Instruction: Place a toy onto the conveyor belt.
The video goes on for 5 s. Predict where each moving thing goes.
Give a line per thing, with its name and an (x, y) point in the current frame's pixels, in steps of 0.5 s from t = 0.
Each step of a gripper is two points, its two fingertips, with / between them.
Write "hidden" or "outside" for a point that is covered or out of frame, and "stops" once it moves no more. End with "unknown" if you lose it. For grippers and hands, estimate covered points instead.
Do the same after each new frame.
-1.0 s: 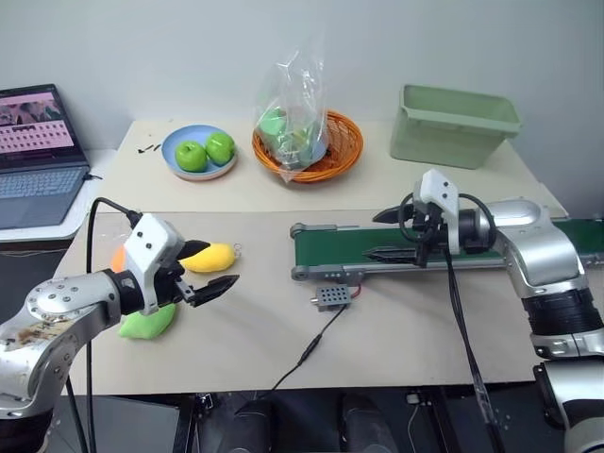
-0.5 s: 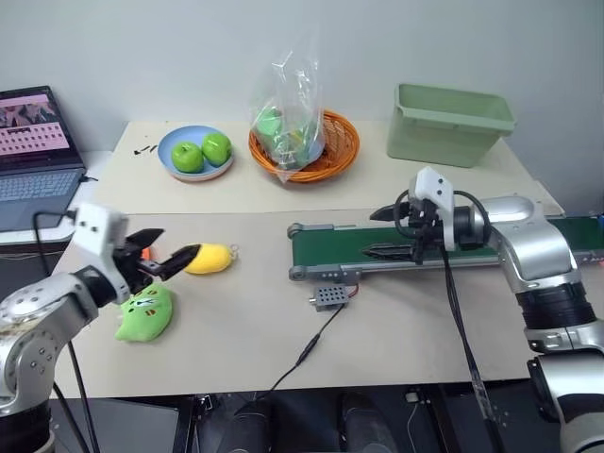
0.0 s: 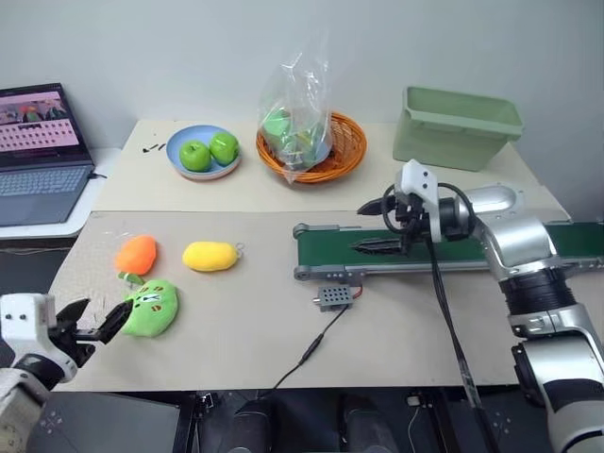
green plush toy: (147, 310) (147, 310) (150, 310) (203, 271) (255, 232) (291, 211) (314, 217) (322, 226) (331, 240) (361, 240) (406, 235)
left gripper: (90, 299)/(133, 300) (114, 306)/(156, 310) (131, 316)/(159, 314) (184, 273)/(207, 278) (237, 230)/(256, 242) (270, 204)/(287, 222) (295, 206)/(310, 225) (306, 216)/(319, 233) (317, 228)/(328, 245) (324, 218)/(340, 245) (316, 188)/(333, 222)
right gripper: (357, 212)/(350, 246) (347, 214)/(343, 250) (343, 204)/(339, 244) (350, 202)/(345, 243) (358, 201)/(351, 242) (363, 195)/(352, 236) (358, 194)/(345, 236) (356, 195)/(343, 238) (356, 202)/(344, 245) (369, 209)/(357, 250) (384, 207)/(376, 249)

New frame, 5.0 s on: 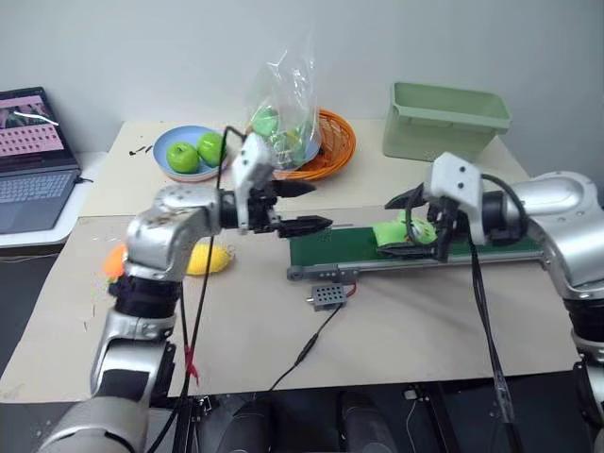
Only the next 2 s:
green plush toy: (406, 235) (454, 233) (497, 230) (547, 228) (590, 226)
left gripper: (316, 188)/(333, 222) (285, 192)/(307, 224) (265, 194)/(290, 226) (260, 192)/(287, 223) (257, 190)/(285, 220)
right gripper: (384, 207)/(376, 249) (379, 190)/(369, 229) (364, 183)/(357, 220) (363, 179)/(355, 215) (363, 179)/(353, 214)

